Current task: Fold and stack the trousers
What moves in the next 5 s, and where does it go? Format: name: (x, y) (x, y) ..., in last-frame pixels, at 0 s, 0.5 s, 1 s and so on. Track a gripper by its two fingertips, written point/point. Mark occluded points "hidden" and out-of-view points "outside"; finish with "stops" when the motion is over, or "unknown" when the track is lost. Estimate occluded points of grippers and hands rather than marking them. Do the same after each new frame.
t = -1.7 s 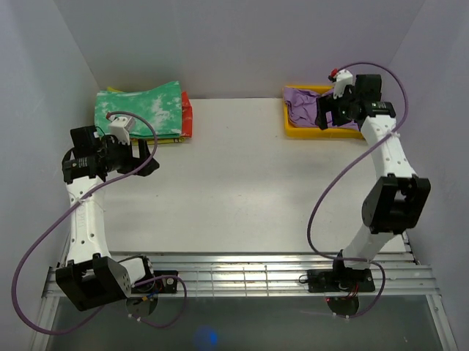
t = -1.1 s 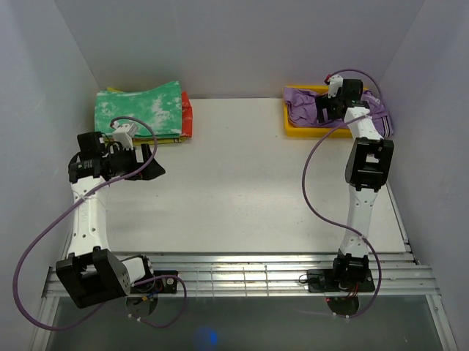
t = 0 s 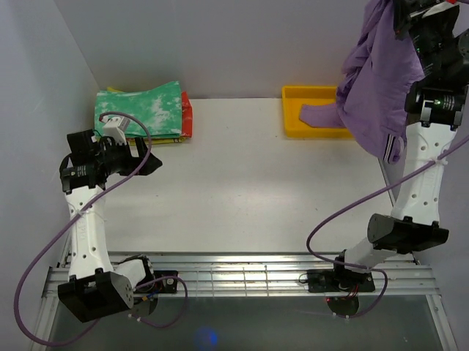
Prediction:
purple trousers: (374, 83) (335, 131) (297, 170) (296, 170) (296, 170) (285, 171) (270, 173) (261, 175) (259, 175) (247, 175) (229, 176)
robot's left gripper: (141, 161)/(162, 162) (145, 158)/(164, 162) (150, 159)/(167, 165) (176, 161)/(189, 172) (205, 156)/(217, 165) (200, 140)/(213, 147) (129, 144)/(143, 142) (111, 160)/(126, 161) (213, 159)/(221, 180) (238, 179)/(239, 182) (152, 152)/(152, 152)
robot's right gripper: outside (372, 25)/(375, 23) (277, 146)/(289, 142) (328, 153)/(349, 146) (326, 188)/(342, 185) (322, 187)/(322, 187) (244, 167)/(244, 167) (178, 189)/(184, 175) (305, 153)/(323, 142) (328, 172)/(345, 168) (332, 178)/(341, 176)

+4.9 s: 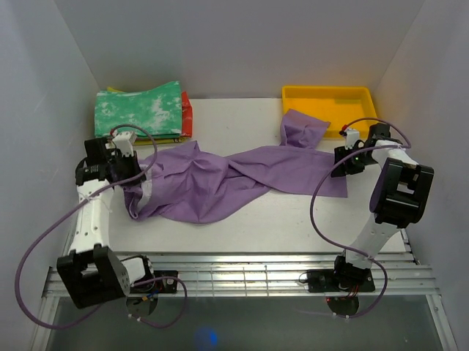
purple trousers: (229, 175) (221, 181) (211, 183) (207, 182) (210, 180) (210, 180) (209, 180) (220, 184) (225, 190) stops
robot's left gripper: (145, 177)/(145, 177) (122, 201)/(135, 195) (121, 194)/(135, 189) (123, 192)/(136, 188) (125, 195)/(139, 191) (126, 196)/(139, 192) (125, 196)/(139, 192) (121, 194)/(129, 191) (103, 179)/(122, 178) (127, 215)/(148, 220) (120, 213)/(120, 213)
robot's right gripper: (332, 176)/(340, 174) (329, 178)/(346, 173) (322, 179)/(322, 179) (258, 89)/(261, 87) (311, 129)/(325, 129) (308, 139)/(321, 142) (312, 125)/(313, 125) (353, 152)/(354, 152) (337, 188)/(360, 189) (337, 195)/(351, 189) (340, 208)/(348, 203)

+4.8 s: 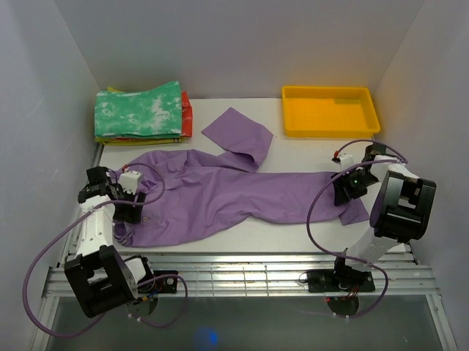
purple trousers: (224, 190) (224, 189) (224, 191) (225, 192) (227, 193) (229, 195) (233, 196) (238, 196) stops
robot's left gripper: (121, 215)/(139, 220) (110, 208)/(110, 208) (84, 202)/(103, 199) (105, 187)/(125, 188) (119, 199)/(138, 198) (118, 198)/(137, 195) (119, 195)/(135, 193) (120, 207)/(120, 207) (99, 200)/(117, 197) (101, 225)/(118, 223) (106, 229)/(122, 227)
robot's right gripper: (336, 204)/(346, 200) (340, 217)/(347, 211) (332, 182)/(345, 169) (252, 140)/(264, 127) (217, 147)/(229, 134) (220, 141)/(221, 140) (257, 126)/(257, 126) (369, 127)/(369, 127) (352, 141)/(373, 140) (360, 213)/(383, 209) (360, 234)/(378, 230)

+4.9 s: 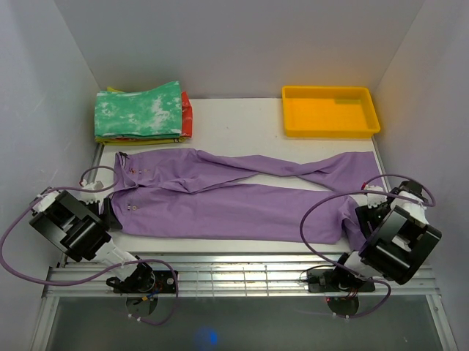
purple trousers: (240, 196) (241, 198) (241, 205) (243, 210) stops
robot's left gripper: (105, 229)/(122, 226) (107, 228)/(111, 227) (96, 248)/(102, 246) (71, 200)/(94, 202) (114, 199)/(123, 197) (112, 190)/(112, 190) (93, 189)/(93, 189) (93, 197)/(93, 197) (91, 170)/(112, 176) (168, 162)/(177, 174) (184, 166)/(184, 166)
robot's right gripper: (363, 238)/(380, 234) (392, 226)/(392, 226) (393, 214)/(399, 207) (390, 176)/(408, 160) (354, 182)/(367, 166) (350, 176)/(359, 164) (363, 171)/(363, 171) (378, 163)/(378, 163) (359, 173)/(371, 159) (316, 167)/(320, 148) (309, 164)/(309, 164)

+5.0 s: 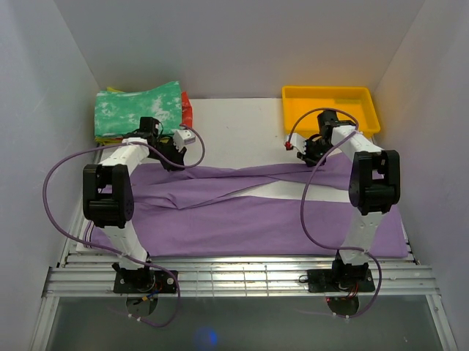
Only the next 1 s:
robot's left gripper: (183, 167)/(184, 168) (181, 151)/(181, 151) (172, 144)/(185, 153)
robot's right gripper: (308, 166)/(308, 164) (306, 134)/(307, 134) (328, 150)/(335, 140)

